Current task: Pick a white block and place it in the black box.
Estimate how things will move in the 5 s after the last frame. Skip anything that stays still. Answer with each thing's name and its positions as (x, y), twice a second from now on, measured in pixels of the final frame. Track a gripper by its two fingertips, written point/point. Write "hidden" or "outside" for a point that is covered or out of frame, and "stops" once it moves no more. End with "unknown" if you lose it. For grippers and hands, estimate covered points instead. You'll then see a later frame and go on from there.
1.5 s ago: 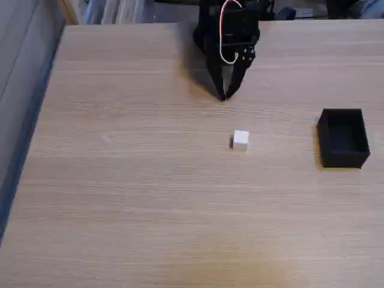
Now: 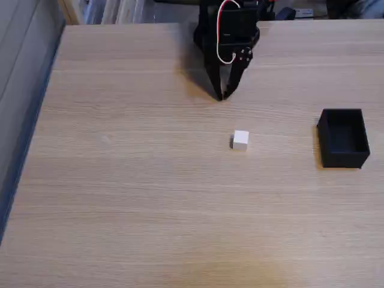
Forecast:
gripper: (223, 98)/(223, 98) (223, 98)/(223, 98) (221, 98)/(221, 98) (220, 96)/(220, 96) (223, 90)/(227, 90) (227, 89)/(249, 89) (234, 101)/(259, 101) (232, 117)/(258, 118) (229, 129)/(255, 131) (229, 137)/(255, 140) (229, 142)/(255, 146)

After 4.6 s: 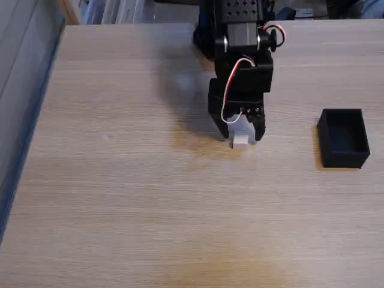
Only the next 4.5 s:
white block: (241, 140) (238, 138) (234, 135) (253, 121) (300, 97) (336, 106) (355, 118) (349, 137) stops
gripper: (229, 139)/(256, 142) (229, 143)/(255, 146) (230, 143)/(240, 145) (236, 127)/(247, 126) (293, 103)/(303, 99) (333, 115)/(343, 111) (347, 121)/(359, 116) (342, 122)/(350, 119) (276, 118)/(276, 118) (234, 109)/(234, 109)

